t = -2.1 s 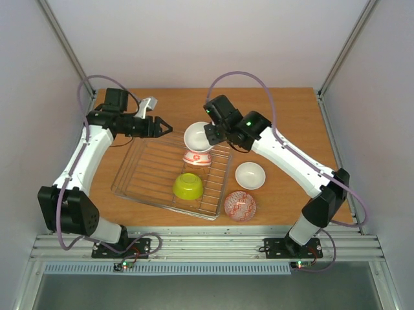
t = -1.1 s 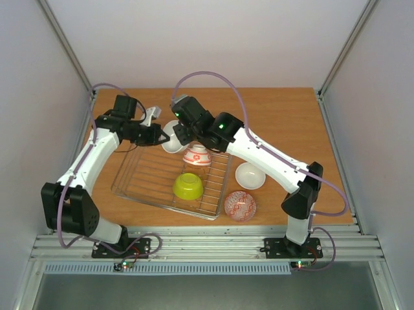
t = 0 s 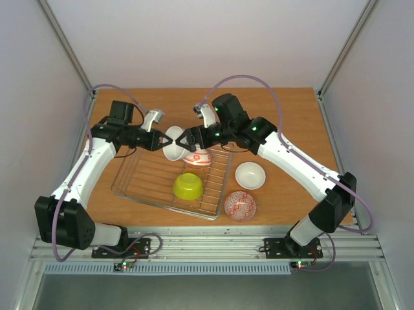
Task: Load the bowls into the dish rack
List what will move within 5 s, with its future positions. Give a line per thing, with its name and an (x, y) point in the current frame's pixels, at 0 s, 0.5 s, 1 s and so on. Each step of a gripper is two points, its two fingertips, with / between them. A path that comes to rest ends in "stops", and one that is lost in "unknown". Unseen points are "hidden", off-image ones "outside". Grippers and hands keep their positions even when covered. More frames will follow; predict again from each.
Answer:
white bowl: (176, 143) (175, 143) (175, 141) (170, 140) (165, 143) (166, 148) (169, 152) (168, 156) hidden (166, 158) (166, 158)
robot's left gripper: (172, 139)/(172, 139) (171, 137)/(172, 138) (171, 136)/(172, 136) (141, 125)/(154, 130) (124, 122)/(139, 126) (121, 122)/(136, 126) (123, 122)/(138, 126) (124, 122)/(139, 126) (124, 119)/(138, 124) (128, 122)/(142, 126) (130, 123)/(143, 127)
robot's right gripper: (176, 151)/(187, 136) (176, 157)/(186, 144) (175, 155)/(181, 147) (165, 152)/(172, 140) (162, 158)/(166, 144) (169, 161)/(170, 147) (170, 165)/(168, 151) (166, 175)/(163, 153) (162, 173)/(164, 147) (237, 142)/(250, 132) (253, 179)/(263, 176)

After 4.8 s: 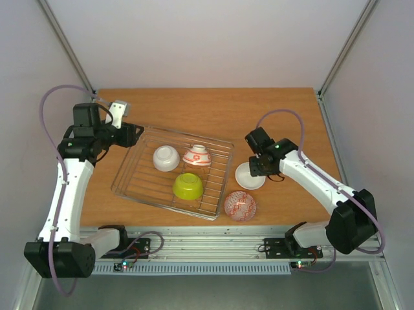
orange bowl with white inside: (250, 176) (250, 176) (243, 169) (217, 137) (181, 138) (164, 137) (161, 138) stops
robot's left gripper: (129, 122)/(143, 127) (131, 123)/(144, 127) (132, 123)/(145, 127) (144, 127)/(155, 131) (149, 129)/(159, 133) (150, 130)/(159, 133) (150, 133)/(151, 134) (155, 134)/(156, 135) (159, 134)/(159, 135) (158, 133)/(159, 133) (136, 126)/(149, 131)
robot's right gripper: (250, 174)/(260, 169) (252, 184)/(260, 182) (261, 178)/(262, 178) (228, 136)/(229, 136) (189, 135)/(189, 135) (171, 133)/(171, 132) (160, 134)/(162, 132) (164, 152)/(178, 131) (163, 155)/(172, 138) (161, 154)/(166, 143) (161, 152)/(167, 138)

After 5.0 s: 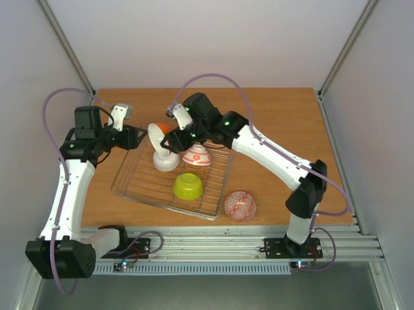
orange bowl with white inside: (160, 138) (154, 148) (149, 158) (150, 167) (151, 174) stops
blue patterned bowl with red patterned inside: (240, 206) (240, 206) (240, 206) (240, 206) (240, 206) (240, 206) (240, 206) (240, 206) (239, 205) (238, 203) (238, 197)
robot's left gripper: (133, 125)/(146, 130) (111, 122)/(127, 124) (111, 122)/(128, 125) (111, 122)/(127, 124) (111, 122)/(128, 124) (111, 122)/(128, 125) (115, 123)/(132, 125) (123, 124)/(138, 127) (126, 125)/(140, 128) stops
robot's right gripper: (160, 153)/(167, 138) (156, 172)/(158, 155) (152, 176)/(151, 160) (150, 180)/(146, 165) (156, 190)/(147, 169) (154, 194)/(144, 170) (172, 162)/(175, 143) (228, 176)/(236, 168) (245, 202)/(253, 198) (245, 208)/(252, 206) (251, 205)/(252, 204)

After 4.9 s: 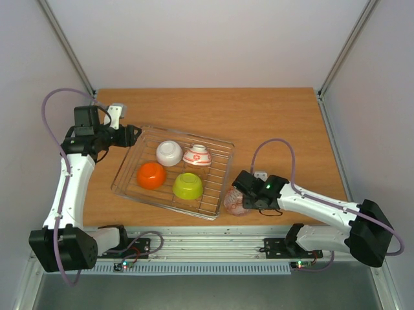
blue patterned bowl with red patterned inside: (238, 201) (237, 169) (202, 149) (173, 139) (164, 143) (160, 144) (158, 144) (158, 143) (158, 143) (161, 146) (160, 160)
robot's left gripper: (126, 126)/(141, 128) (130, 126)/(143, 129) (145, 133)/(155, 137) (151, 137)/(160, 141) (154, 139)/(160, 142) (154, 140)/(155, 140) (153, 138)/(154, 139) (155, 139)/(155, 139) (155, 138)/(156, 138) (152, 136)/(157, 139) (129, 127)/(144, 131)
robot's right gripper: (250, 205)/(250, 205) (254, 171)/(255, 171) (207, 147)/(207, 147) (182, 136)/(182, 135) (171, 142)/(171, 141) (168, 147)/(179, 132) (168, 151)/(176, 136) (163, 155)/(169, 141) (163, 158)/(167, 146) (164, 158)/(167, 149) (159, 172)/(163, 157)

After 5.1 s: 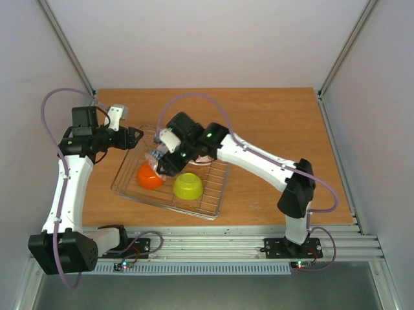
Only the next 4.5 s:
orange bowl with white inside: (151, 176) (151, 176) (150, 172) (148, 167) stops
blue patterned bowl with red patterned inside: (159, 163) (156, 169) (155, 174) (156, 179) (157, 182) (159, 185) stops
robot's left gripper: (127, 127)/(142, 131) (120, 125)/(137, 128) stops
robot's right gripper: (158, 178)/(162, 162) (162, 193)/(163, 176) (160, 198)/(159, 181) (164, 195)/(161, 178) (165, 195)/(161, 177) (165, 196)/(160, 173) (162, 198)/(157, 174) (163, 197)/(159, 174) (200, 160)/(216, 139) (220, 164)/(239, 148)

